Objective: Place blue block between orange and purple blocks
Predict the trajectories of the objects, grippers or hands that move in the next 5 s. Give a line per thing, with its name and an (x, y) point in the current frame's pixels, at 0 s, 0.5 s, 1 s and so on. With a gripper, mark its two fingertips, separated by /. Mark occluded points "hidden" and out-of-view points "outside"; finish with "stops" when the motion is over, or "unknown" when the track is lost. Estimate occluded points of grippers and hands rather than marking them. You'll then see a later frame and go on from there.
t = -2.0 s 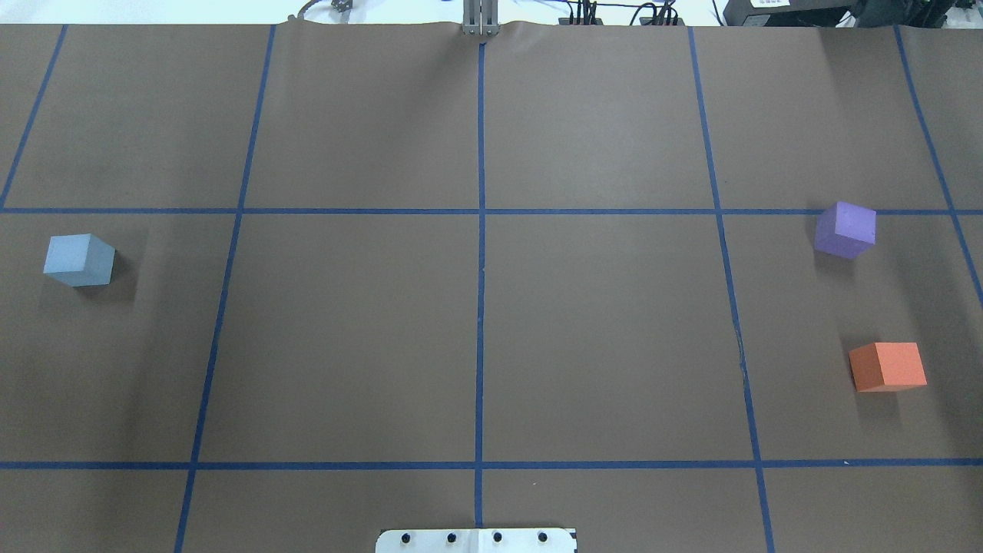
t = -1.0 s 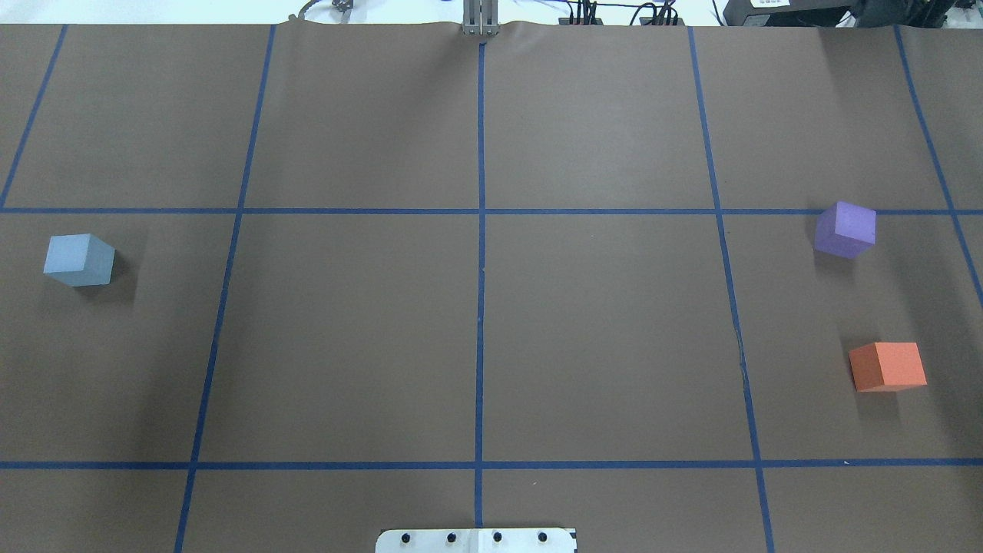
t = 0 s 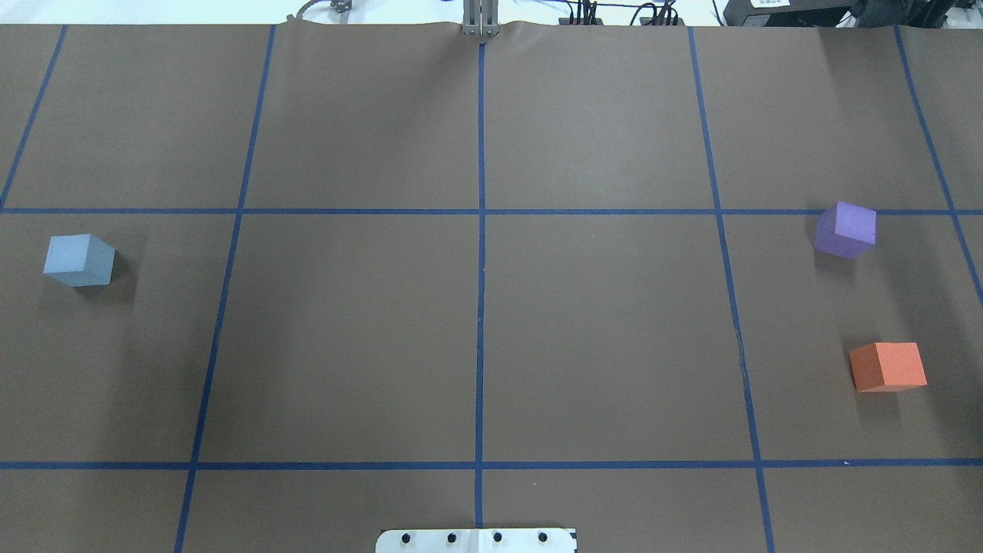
light blue block: (80, 260) (80, 260) (80, 260) (80, 260) (131, 253) (213, 243) (295, 232) (368, 240) (435, 263) (484, 280) (484, 280)
robot's left gripper: outside (11, 249)/(76, 247) (34, 255)/(94, 255) (39, 255)/(99, 255) (57, 257)/(104, 258) (108, 247)/(140, 247) (221, 211)/(257, 209) (402, 237)/(437, 235) (458, 262)/(491, 263) (467, 275)/(499, 277) (452, 247)/(510, 247)
robot's right gripper: outside outside outside outside outside outside outside outside (971, 51)/outside (858, 52)/(935, 66) (777, 58)/(856, 77)

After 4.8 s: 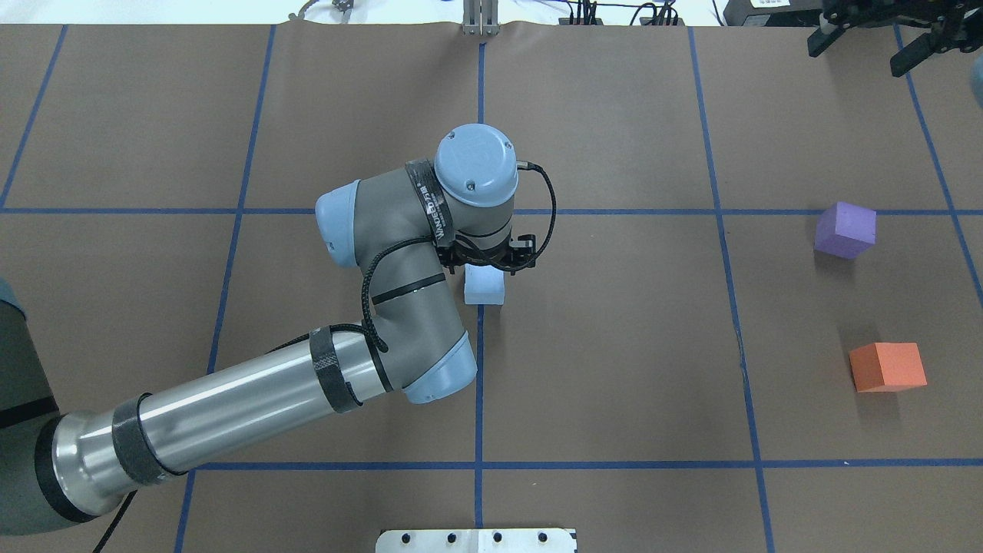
light blue block: (484, 280) (484, 280) (484, 280) (484, 280) (484, 280) (484, 280) (484, 280) (493, 277) (533, 268) (653, 243) (815, 241)
robot's left gripper: (458, 266)/(508, 267) (421, 210)/(481, 205) (289, 180)/(351, 179) (130, 150)/(195, 159) (45, 134)/(112, 149) (38, 136)/(104, 152) (37, 139)/(104, 154) (39, 139)/(105, 155) (38, 137)/(104, 152) outside/(51, 157) outside
robot's right gripper: (811, 52)/(889, 69) (713, 80)/(793, 99) (562, 152)/(642, 161) (477, 213)/(545, 218) (463, 251)/(523, 252) (464, 269)/(521, 266) (462, 272)/(518, 268) (465, 280)/(512, 279) (483, 276)/(519, 276) (625, 236)/(666, 236) (809, 230)/(850, 227)

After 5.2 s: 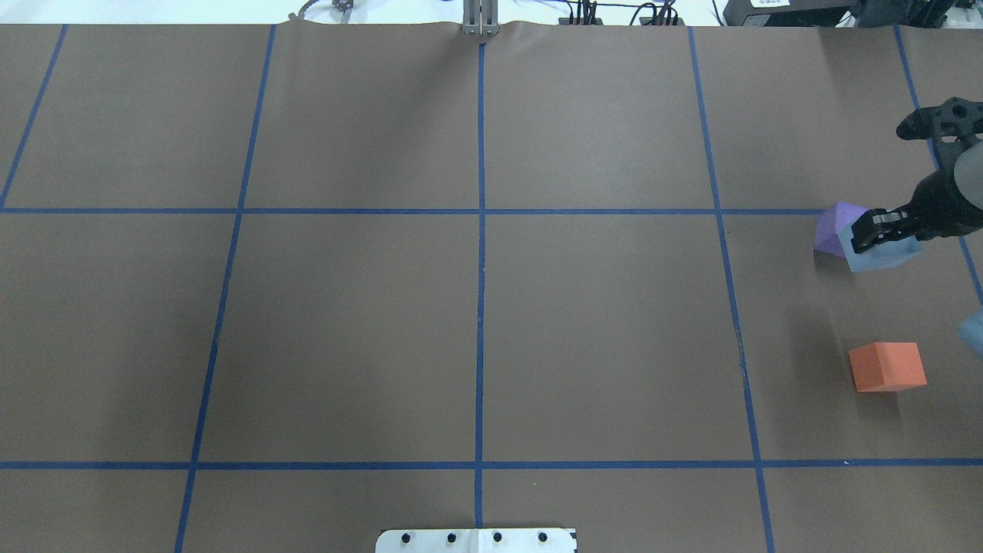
light blue block: (879, 246) (892, 262) (869, 286) (864, 298) stops
robot's right gripper: (854, 244)/(893, 240) (876, 264)/(913, 261) (852, 285)/(887, 283) (846, 300)/(881, 298) (844, 298)/(878, 296) (841, 288)/(899, 285) (915, 253)/(977, 250) outside outside outside outside

